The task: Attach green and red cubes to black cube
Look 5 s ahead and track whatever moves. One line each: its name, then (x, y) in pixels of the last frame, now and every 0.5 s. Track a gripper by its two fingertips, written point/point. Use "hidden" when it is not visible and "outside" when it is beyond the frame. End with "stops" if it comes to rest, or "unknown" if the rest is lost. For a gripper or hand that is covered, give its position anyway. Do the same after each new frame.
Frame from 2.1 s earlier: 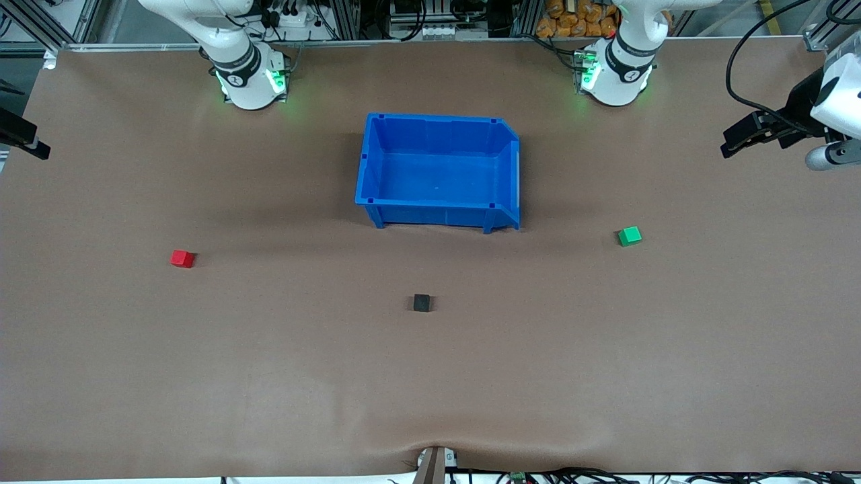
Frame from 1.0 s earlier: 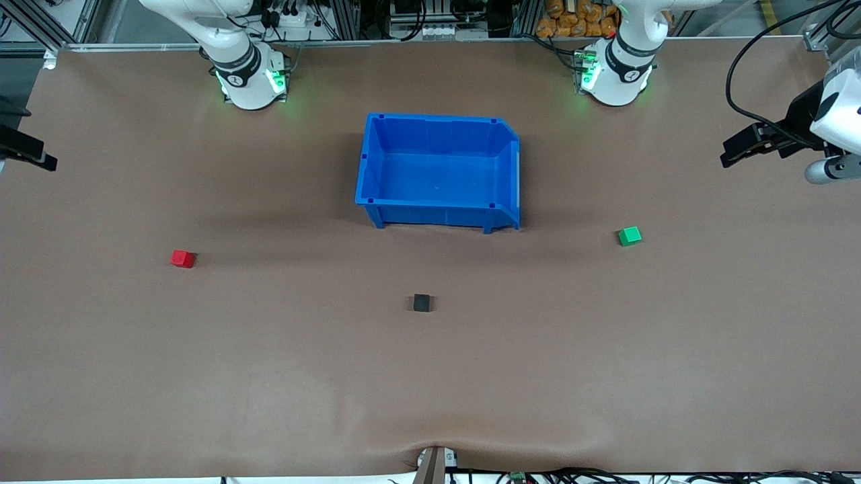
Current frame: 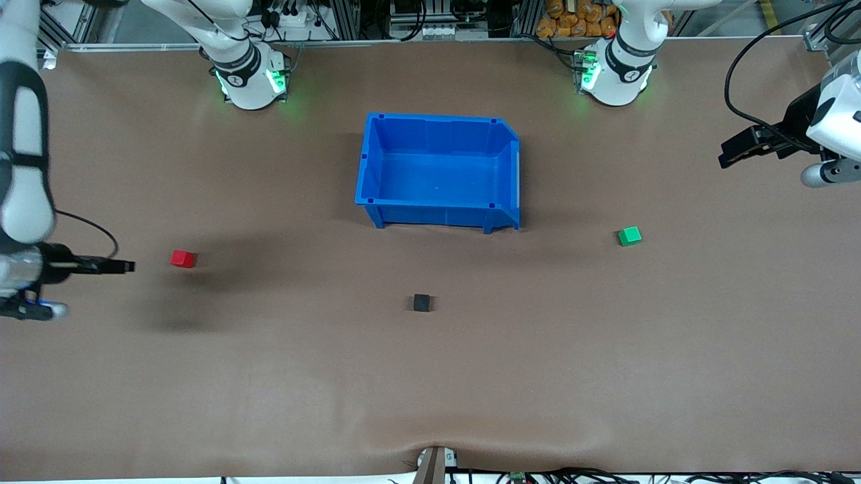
red cube: (183, 259) (183, 259) (183, 259) (182, 255) (251, 266) (321, 280) (370, 294) (401, 299) (408, 301) stops
green cube: (630, 237) (630, 237) (630, 237) (630, 237) (630, 237) (629, 237) (626, 237) (628, 251) (585, 273) (533, 289) (488, 291)
robot's left gripper: (726, 166)/(779, 155) (724, 167)/(777, 156) (704, 194)/(754, 185) (668, 237)/(711, 227) (634, 247)/(670, 237) (618, 249)/(650, 240) (622, 246)/(638, 241) (628, 258)/(640, 251) (590, 285)/(597, 273) (539, 298)/(542, 283) (491, 298)/(491, 284)
robot's right gripper: (97, 263)/(133, 267) (144, 262)/(175, 266) (167, 259)/(187, 261) (168, 253)/(182, 256) (229, 248)/(241, 257) (330, 279)/(334, 294) (375, 289)/(375, 304) (401, 291)/(400, 306) (408, 290)/(407, 313) (359, 286)/(364, 323) (256, 261)/(276, 298)

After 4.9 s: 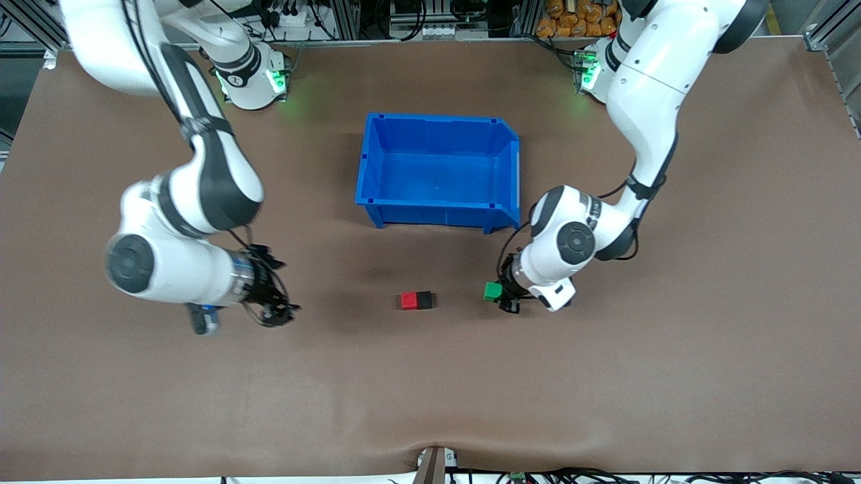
green cube: (494, 290) (463, 294) (448, 297) (445, 300) (438, 300) (439, 295) (445, 294) stops
robot's left gripper: (499, 299)/(499, 284) (469, 301)/(467, 286) (454, 303)/(452, 289) (450, 306)/(448, 291) (443, 306)/(441, 292) (442, 300)/(440, 286) (452, 298)/(450, 284) (461, 307)/(462, 271) (540, 300)/(557, 261) (614, 256)/(652, 229) (686, 205)/(734, 186)
robot's right gripper: (281, 267)/(295, 307) (164, 226)/(199, 255) (61, 172)/(112, 181) (76, 156)/(126, 156) (24, 144)/(83, 142) (5, 142)/(66, 141) (18, 131)/(77, 129) (21, 125)/(81, 119) (17, 128)/(76, 120) (13, 129)/(72, 121) (8, 127)/(67, 120)

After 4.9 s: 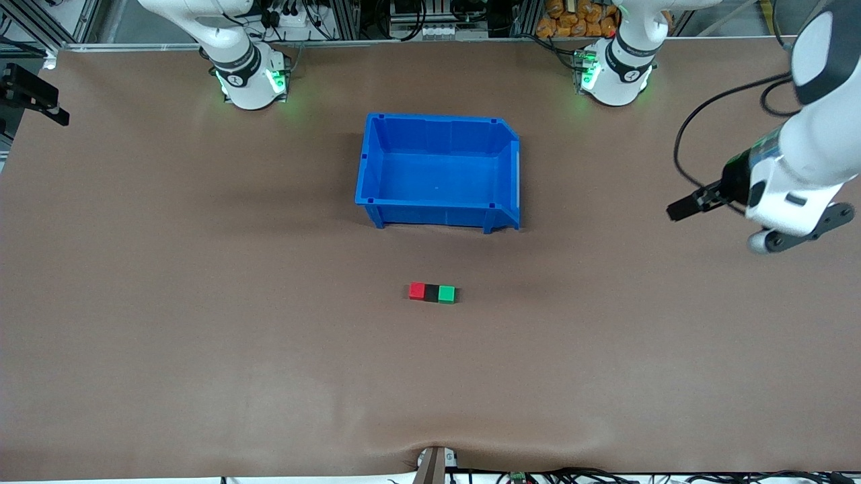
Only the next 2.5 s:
robot's left gripper: (677, 214)/(723, 194) (697, 168)/(751, 156) (728, 137)/(787, 130) (741, 130)/(802, 125) (731, 128)/(791, 126) (723, 129)/(782, 128)

